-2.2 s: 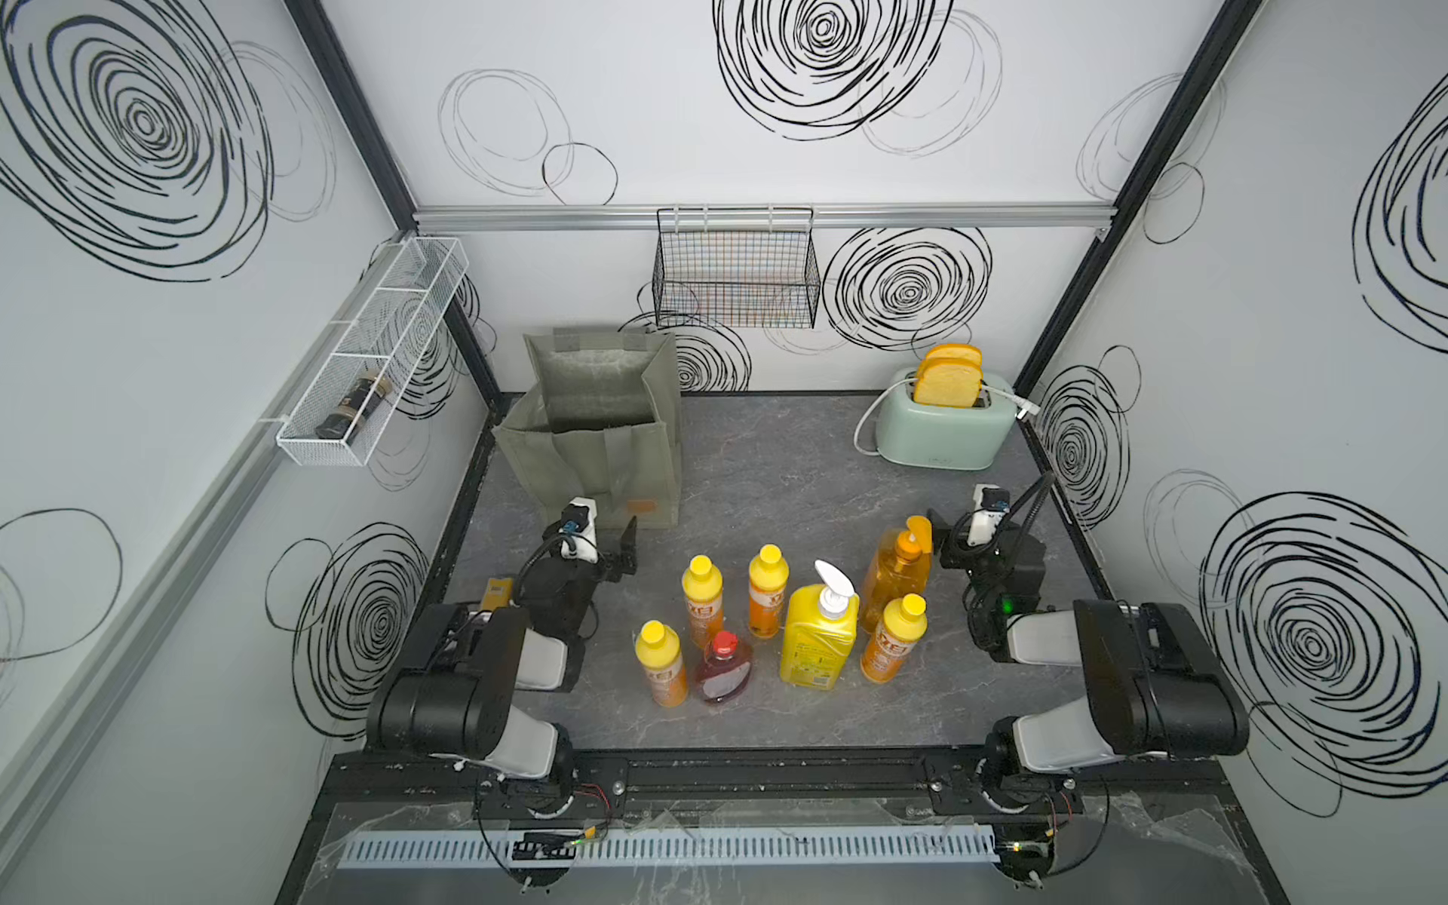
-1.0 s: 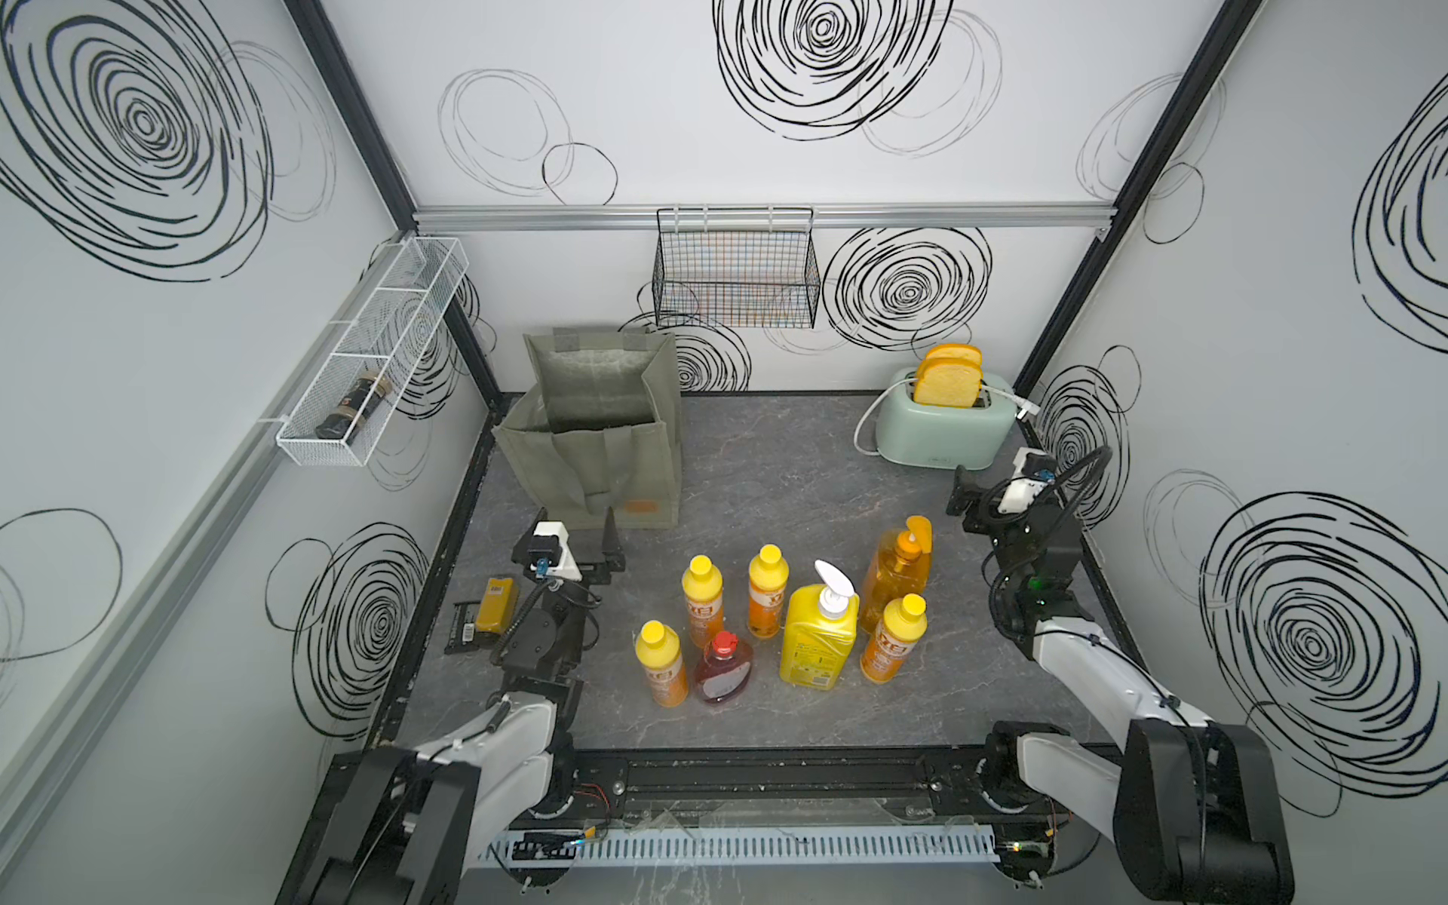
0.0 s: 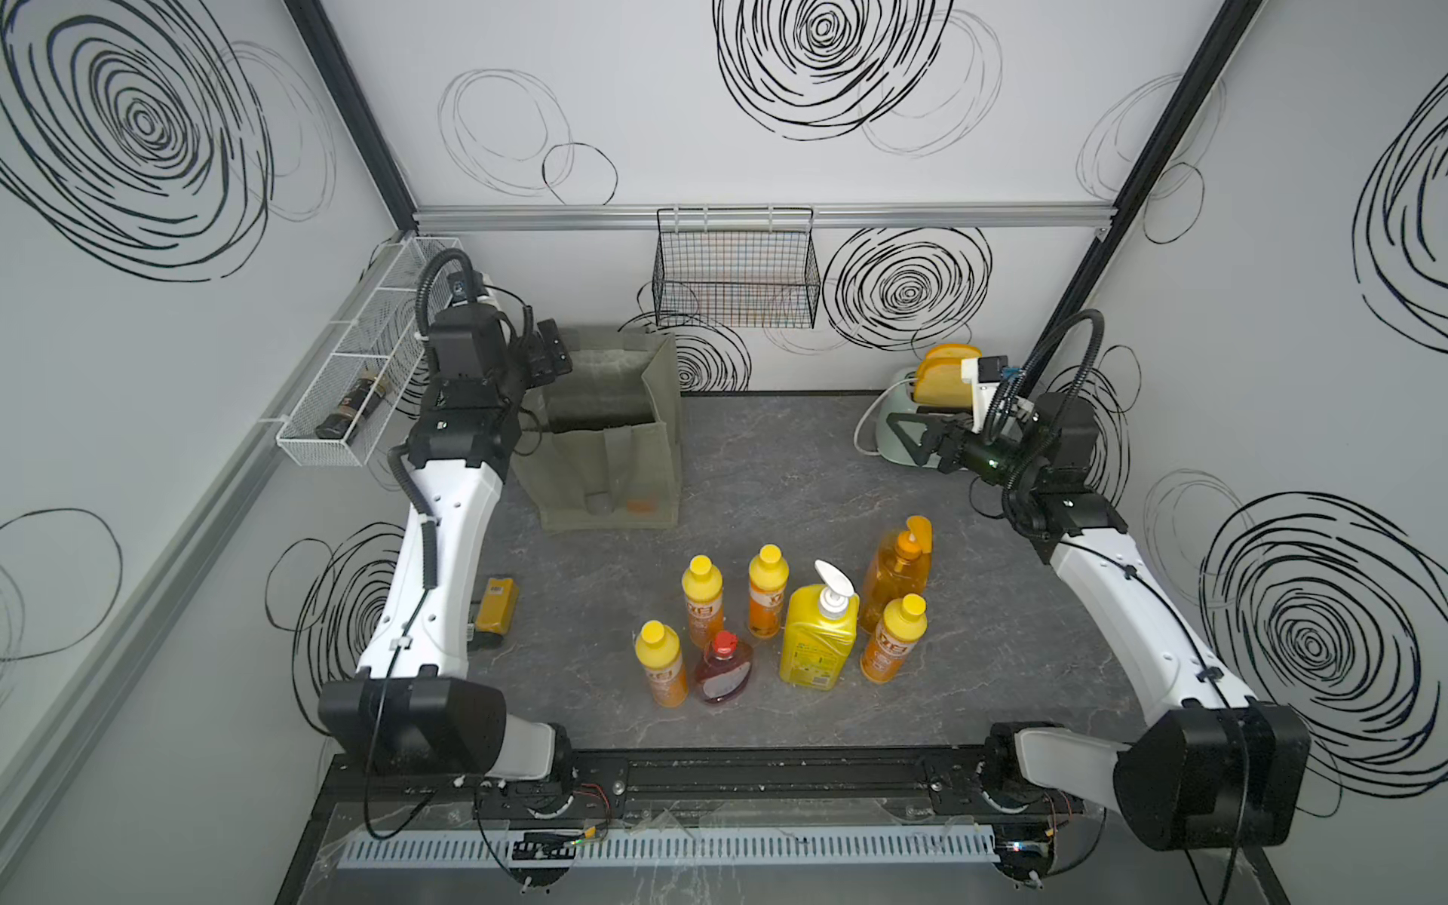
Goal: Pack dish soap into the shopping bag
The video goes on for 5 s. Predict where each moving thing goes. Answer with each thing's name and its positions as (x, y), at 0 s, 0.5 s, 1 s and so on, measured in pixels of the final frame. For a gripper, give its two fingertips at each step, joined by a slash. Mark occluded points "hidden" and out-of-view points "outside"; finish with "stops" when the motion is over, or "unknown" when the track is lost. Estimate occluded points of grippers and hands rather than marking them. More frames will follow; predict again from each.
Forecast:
green fabric shopping bag: (597, 432) (599, 433) (619, 435) (686, 442) (711, 450) (726, 455) (731, 462) (779, 469) (778, 463) stops
robot's left gripper: (487, 339)/(552, 324) (504, 379)/(557, 372) (548, 385)/(562, 384) (665, 423)/(673, 424) (713, 461)/(719, 463) (711, 474)/(718, 476) (687, 458)/(698, 460) (706, 440)/(731, 444) (701, 437)/(712, 438) (680, 422)/(706, 423) (660, 418)/(714, 424)
robot's right gripper: (888, 418)/(915, 411) (825, 422)/(849, 406) (818, 420)/(842, 405) (811, 401)/(844, 391) (782, 397)/(826, 383) (746, 395)/(786, 381) (777, 406)/(786, 403) (851, 429)/(868, 425) (832, 419)/(845, 416) (815, 412)/(832, 407) (822, 400)/(862, 387)

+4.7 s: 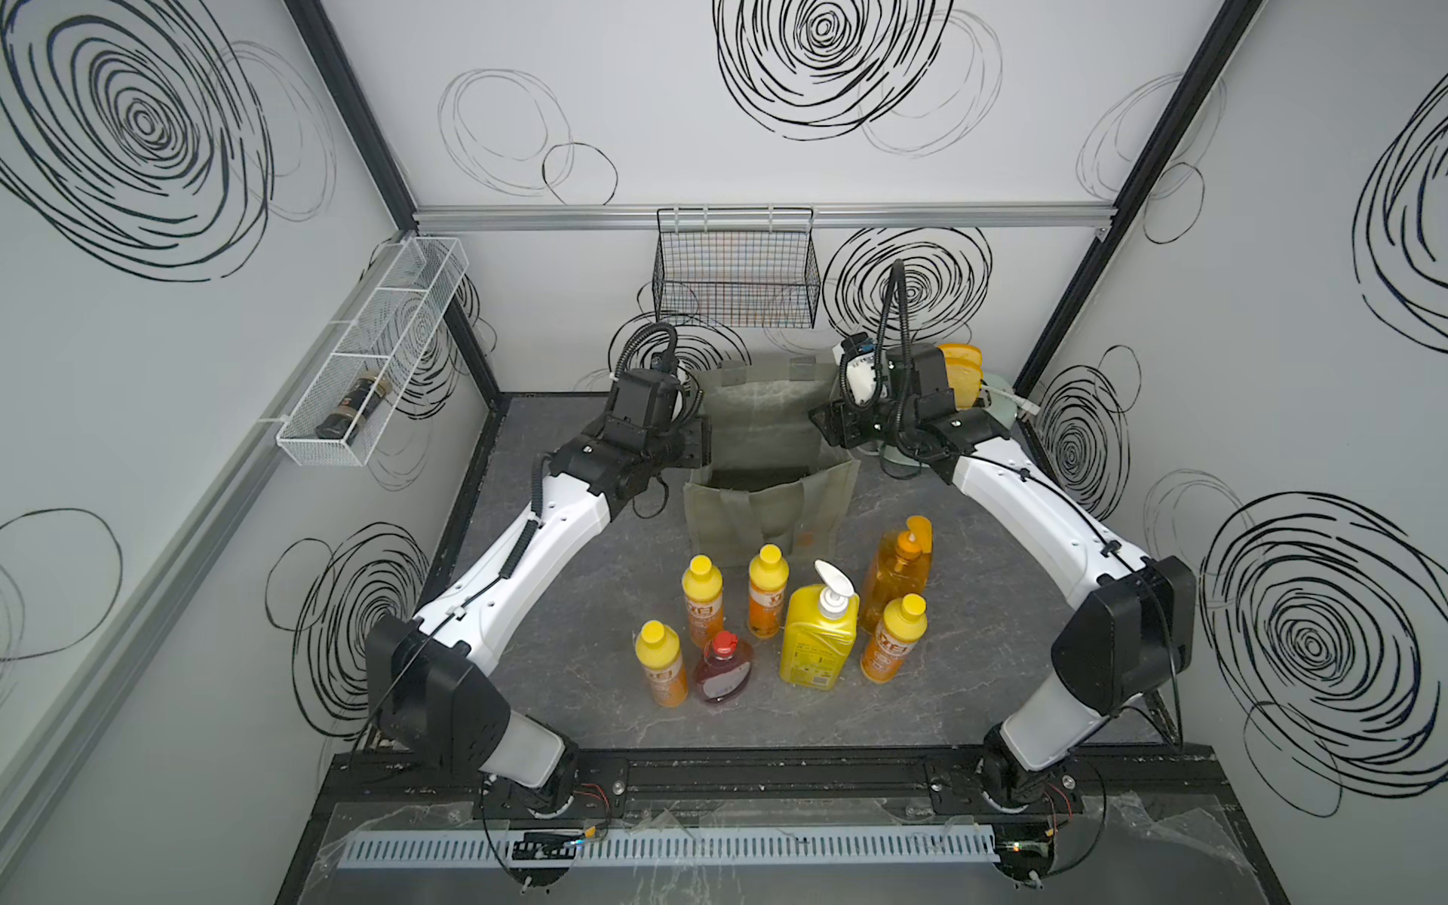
yellow dish soap pump bottle: (819, 631) (819, 631) (819, 631) (819, 631) (819, 631) (819, 631) (827, 634) (836, 637) (837, 620) (853, 579) (842, 523)
robot's left gripper: (673, 424)/(710, 426) (645, 426)/(704, 436) (620, 452)/(676, 471) (648, 474)/(698, 500) (655, 474)/(703, 502) (666, 472)/(713, 497) (666, 472)/(713, 498) (668, 475)/(714, 499) (668, 481)/(715, 503) (666, 476)/(716, 497) (665, 445)/(719, 461)
robot's right gripper: (809, 414)/(840, 404) (817, 405)/(859, 386) (815, 493)/(852, 463) (817, 582)/(848, 542) (817, 622)/(847, 580) (820, 620)/(844, 588) (815, 610)/(830, 590) (820, 612)/(835, 591) (840, 595)/(855, 573) (861, 550)/(876, 524) (840, 494)/(856, 466)

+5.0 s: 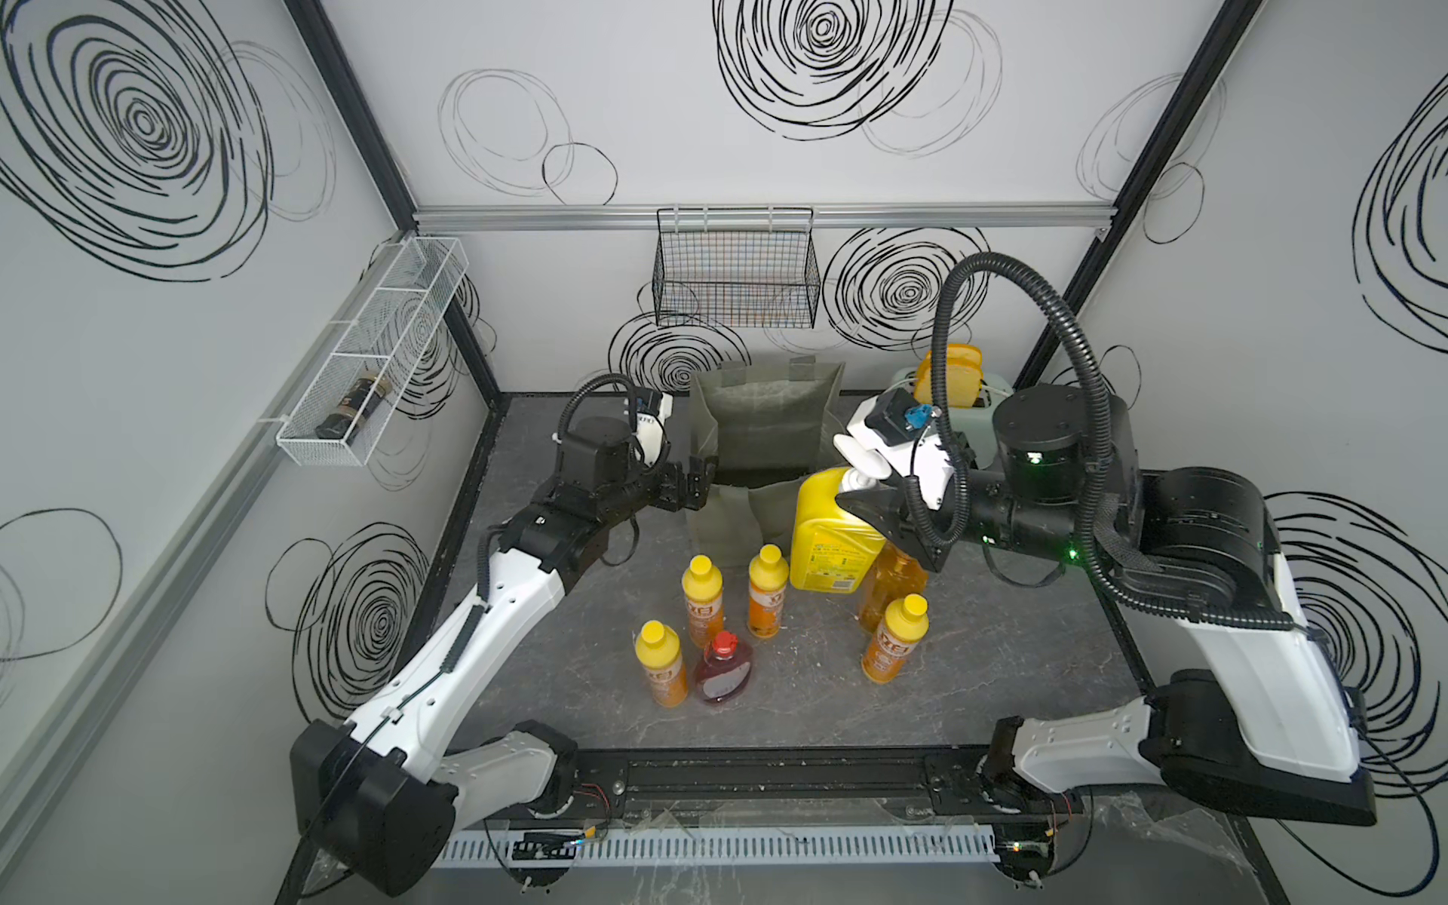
yellow dish soap pump bottle: (842, 523) (836, 461) (830, 400) (820, 357) (791, 391) (761, 425) (740, 457) (726, 450) (731, 464) stops
robot's left gripper: (665, 445)/(719, 461) (669, 457)/(722, 473) (674, 462)/(725, 479) (677, 454)/(728, 471) (668, 447)/(718, 461) (668, 450)/(717, 462) (668, 452)/(714, 462) (668, 453)/(714, 463) (668, 456)/(715, 465) (667, 455)/(716, 464) (680, 396)/(731, 404)
robot's right gripper: (840, 494)/(856, 466) (839, 364)/(858, 348) (853, 294)/(867, 284) (832, 260)/(841, 249) (772, 310)/(784, 300) (734, 367)/(745, 356) (729, 414)/(742, 403) (716, 405)/(728, 393) (719, 421)/(732, 409) (747, 344)/(787, 314) (803, 358)/(846, 343)

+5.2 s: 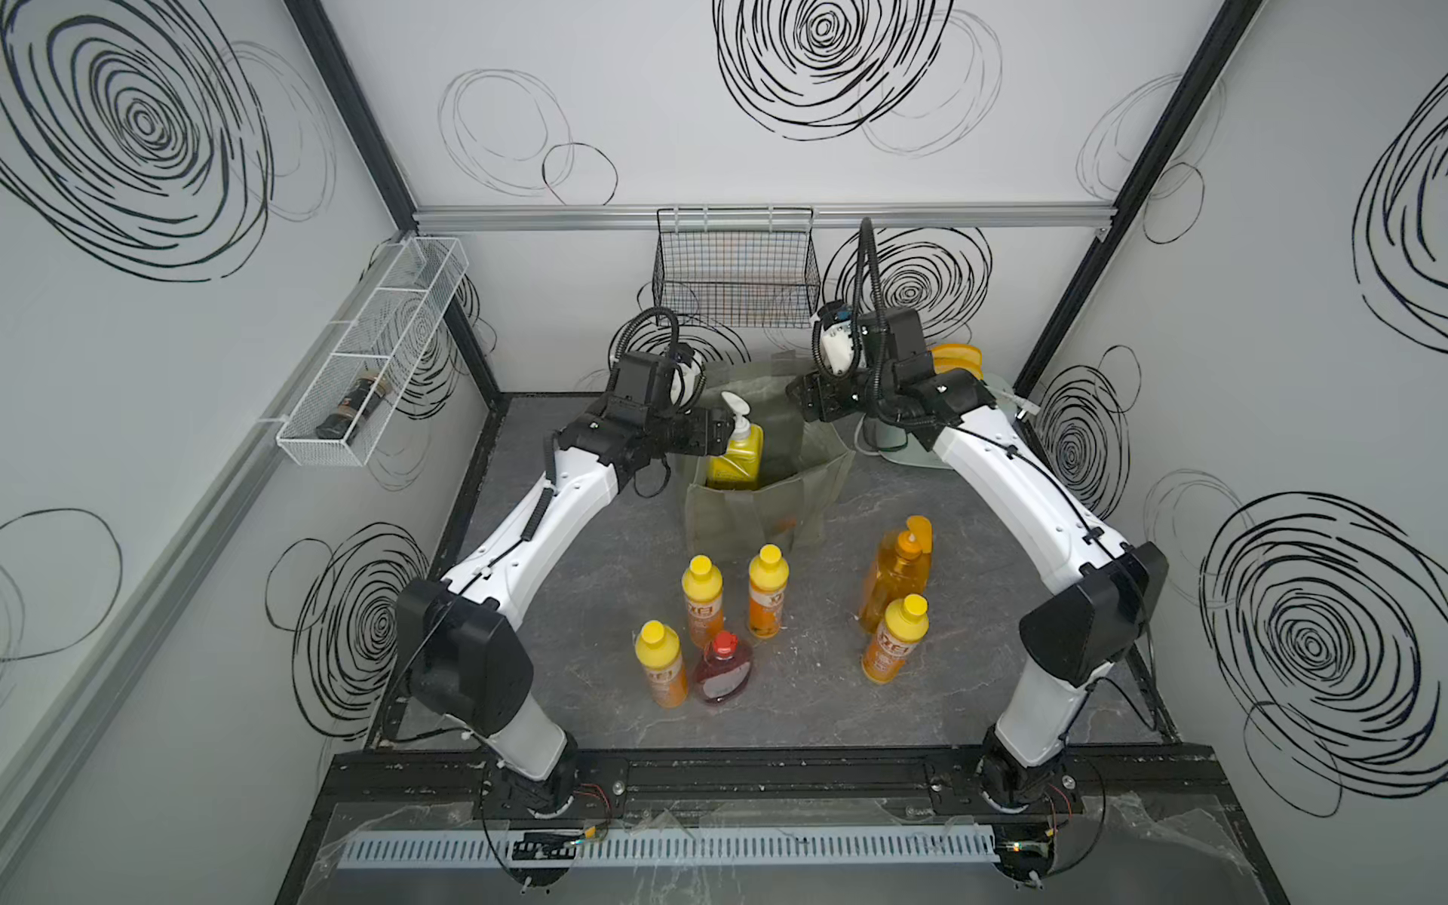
robot's left gripper: (688, 415)/(732, 420) (699, 410)/(713, 412) (684, 400)/(722, 406) (663, 458)/(710, 469) (681, 502)/(724, 512) (677, 496)/(720, 505) stops
robot's right gripper: (791, 388)/(830, 376) (827, 405)/(829, 405) (843, 421)/(845, 420) (846, 414)/(859, 410) (753, 426)/(789, 407) (742, 434)/(777, 422) (728, 437)/(758, 427) (734, 435)/(749, 426) (745, 434)/(757, 422) (735, 425)/(745, 413) (745, 416)/(755, 404)

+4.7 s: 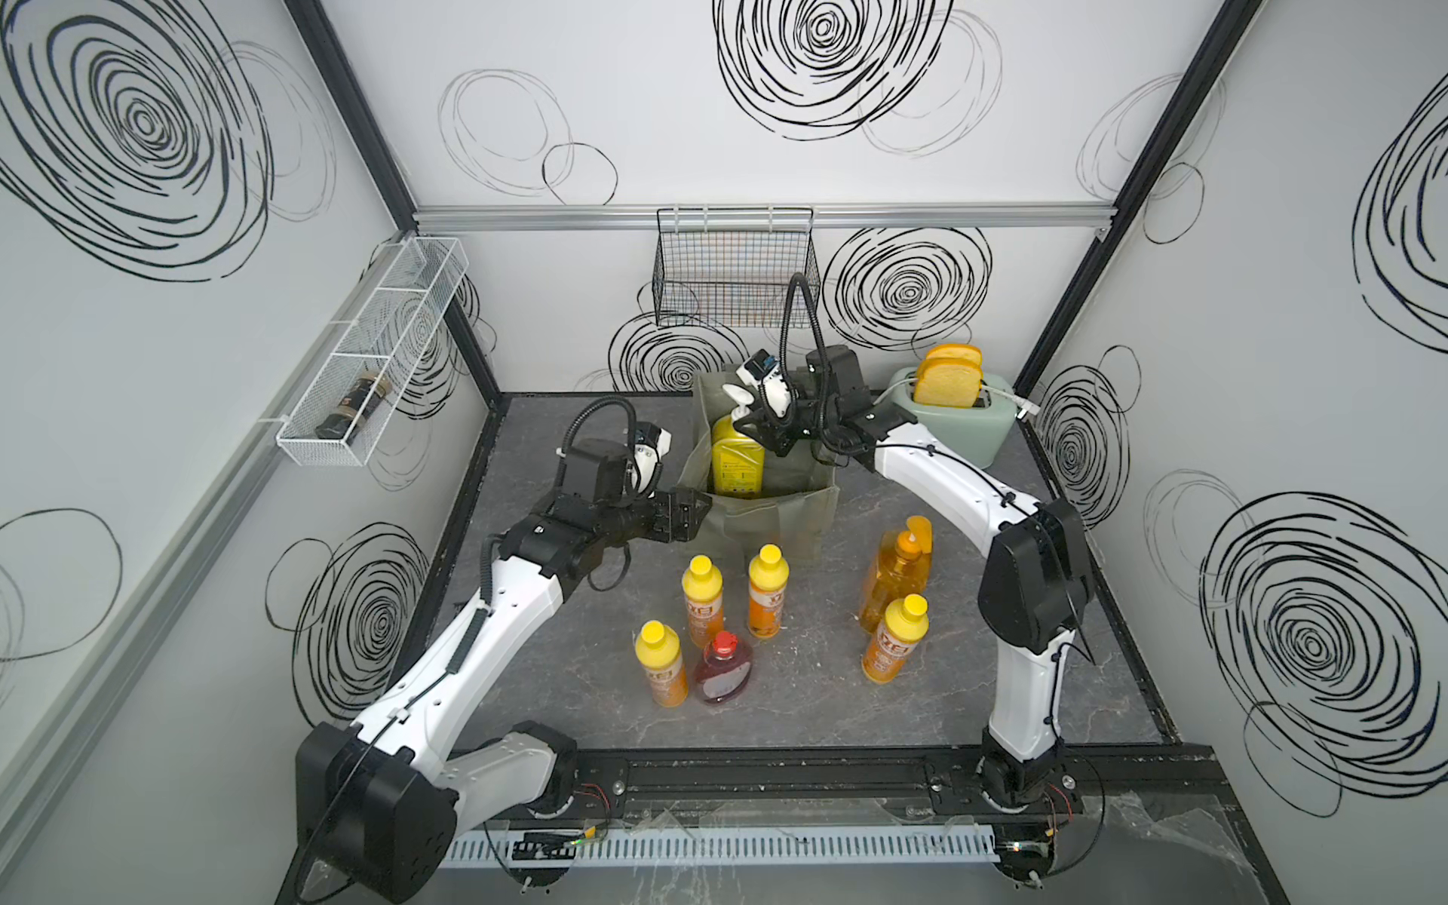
orange dish soap pump bottle: (896, 575) (896, 575) (896, 575) (896, 575) (896, 575) (896, 575) (896, 575) (897, 571) (899, 565) (901, 559) (884, 525)
robot's left gripper: (669, 492)/(711, 500) (669, 492)/(711, 500) (667, 491)/(711, 500) (665, 477)/(715, 491) (671, 473)/(724, 498) (670, 498)/(720, 524) (669, 506)/(718, 534) stops
robot's right gripper: (738, 421)/(748, 408) (747, 415)/(757, 403) (743, 407)/(767, 380) (803, 353)/(853, 326) (888, 436)/(941, 422) (917, 503)/(961, 497) (900, 532)/(943, 523) (889, 551)/(932, 540) (891, 552)/(919, 544) (902, 523)/(923, 519) (883, 461)/(904, 462)

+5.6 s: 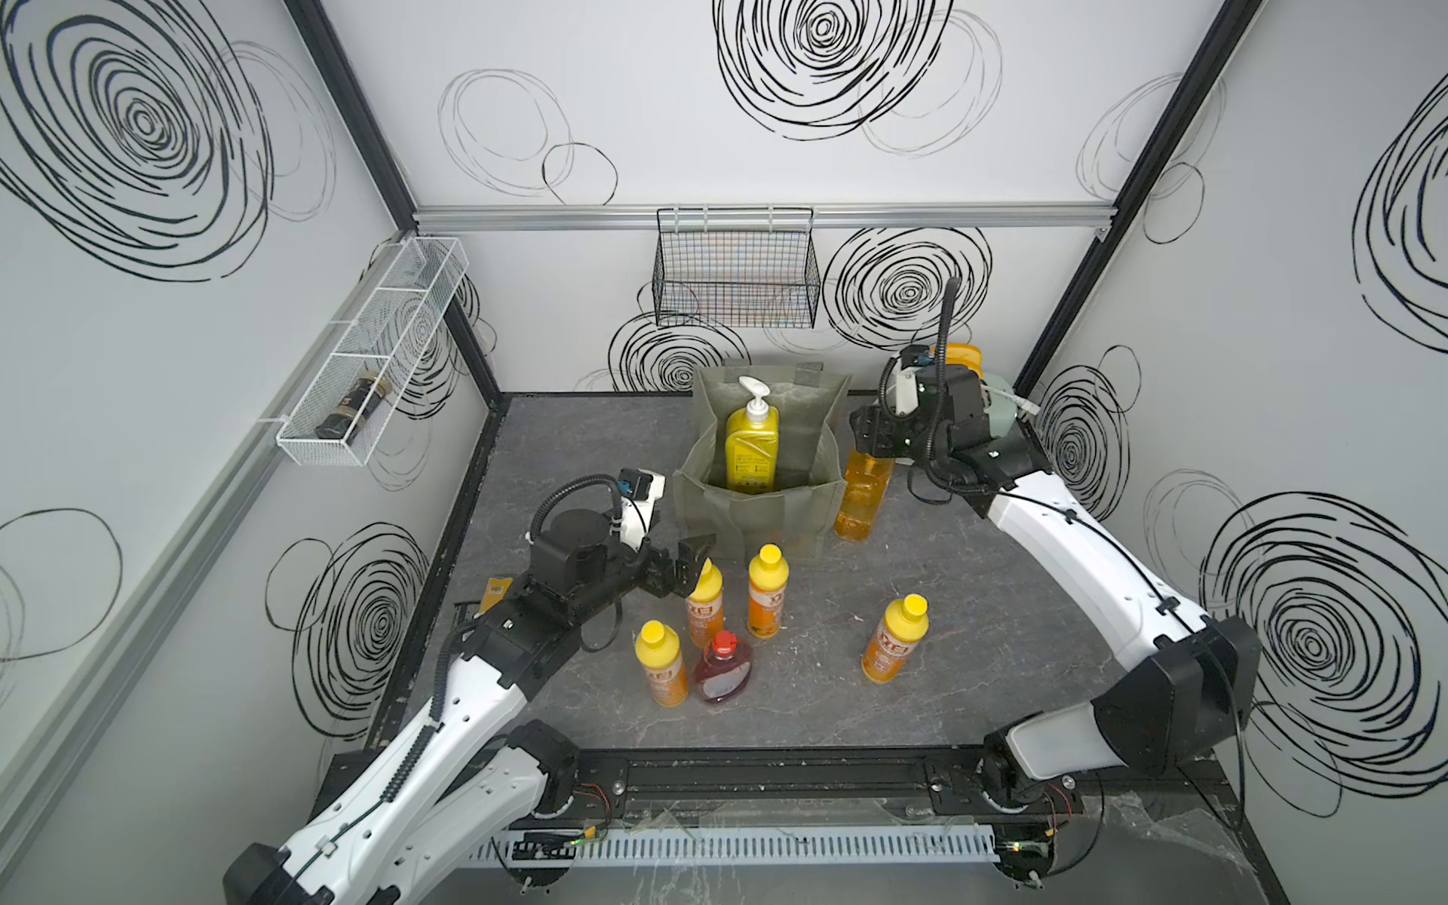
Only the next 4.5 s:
robot's right gripper: (854, 417)/(895, 418) (918, 428)/(949, 424) (905, 463)/(931, 446) (885, 460)/(903, 439) (869, 449)/(886, 426) (852, 448)/(861, 436) (871, 460)/(889, 453) (879, 456)/(902, 455) (876, 465)/(916, 458) (883, 475)/(914, 469)

